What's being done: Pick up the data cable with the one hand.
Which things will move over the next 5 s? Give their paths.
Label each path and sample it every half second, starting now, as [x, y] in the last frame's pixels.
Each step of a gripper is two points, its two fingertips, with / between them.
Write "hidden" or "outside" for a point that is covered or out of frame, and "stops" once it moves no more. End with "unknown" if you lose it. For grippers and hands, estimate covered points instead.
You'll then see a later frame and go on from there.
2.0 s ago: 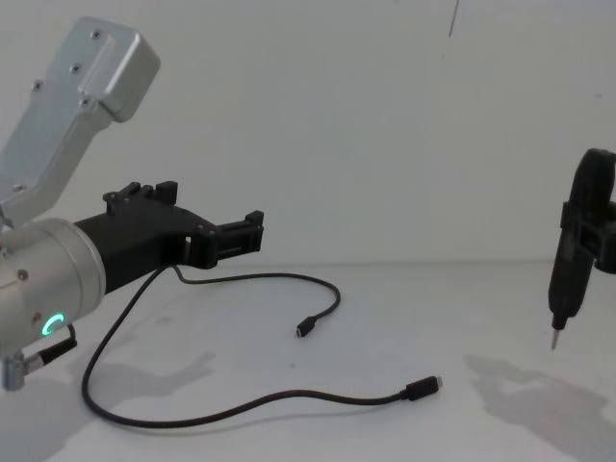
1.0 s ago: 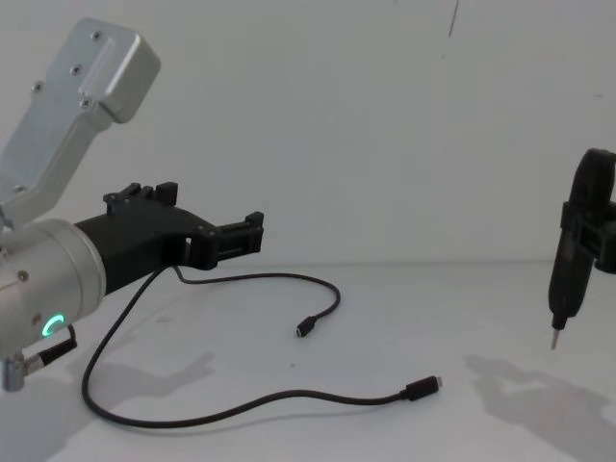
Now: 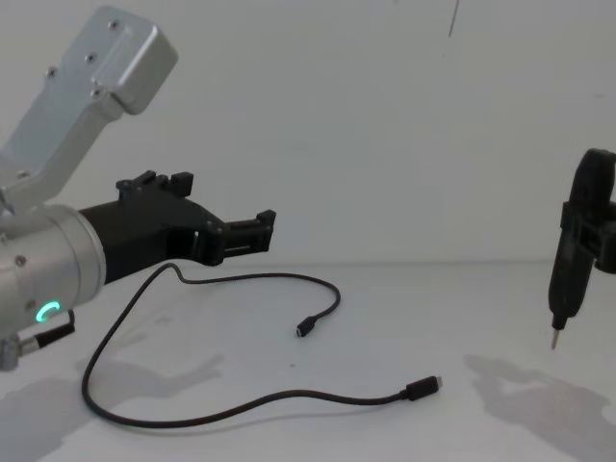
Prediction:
left gripper: [186, 181]/[269, 218] [206, 200]/[276, 248] [221, 228]/[279, 283] [234, 267]/[287, 324] [247, 305]/[295, 364] [257, 324]/[302, 385] [263, 315]/[310, 374] [269, 305]/[317, 363] [276, 314]/[322, 377] [278, 331]/[324, 399] [282, 347]/[328, 413]

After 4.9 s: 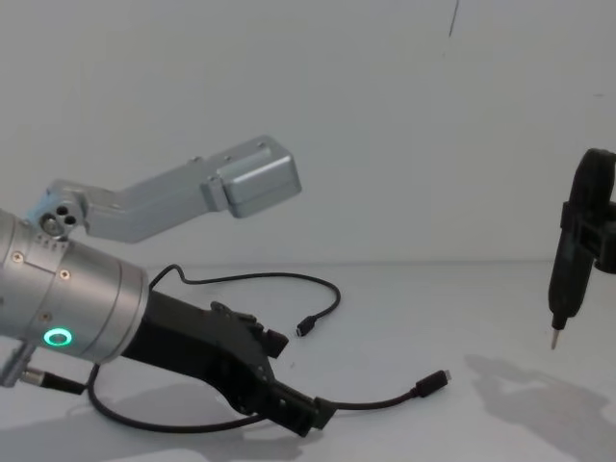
black data cable: [254, 351] [254, 352] [253, 353] [253, 353] [250, 351] [247, 349] [245, 347] [266, 338] [289, 325] [299, 316] [303, 313]
black voltage tester pen: [580, 241] [580, 241] [580, 241] [580, 241] [580, 241] [580, 240] [580, 239] [580, 215] [584, 201] [591, 207] [593, 216]
left gripper: [281, 345]/[328, 413] [285, 359]/[325, 416] [290, 373]/[323, 419] [293, 382]/[319, 417] [296, 388]/[312, 411] [297, 391]/[307, 406] [297, 392]/[304, 402] [314, 368]/[319, 377] [322, 336]/[327, 344] [322, 316]/[325, 324] [321, 308]/[324, 317]
right gripper: [566, 217]/[591, 211] [566, 217]/[591, 211] [566, 217]/[591, 211] [566, 217]/[591, 211] [566, 217]/[591, 211] [566, 216]/[591, 210] [566, 214]/[591, 208] [574, 186]/[596, 183] [593, 158]/[608, 159] outside outside

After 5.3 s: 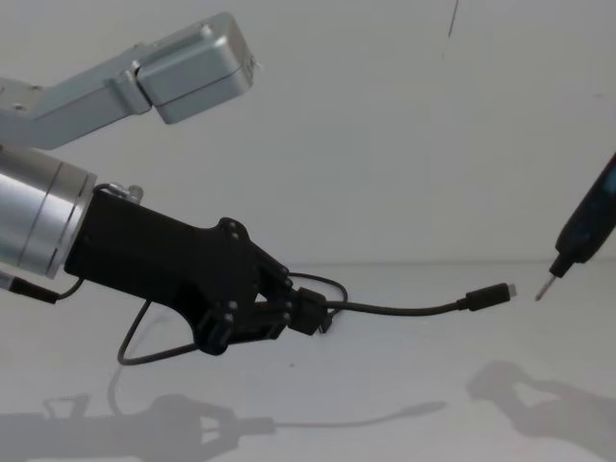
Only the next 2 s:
black voltage tester pen: [591, 218] [588, 207] [585, 196] [581, 192] [579, 193]

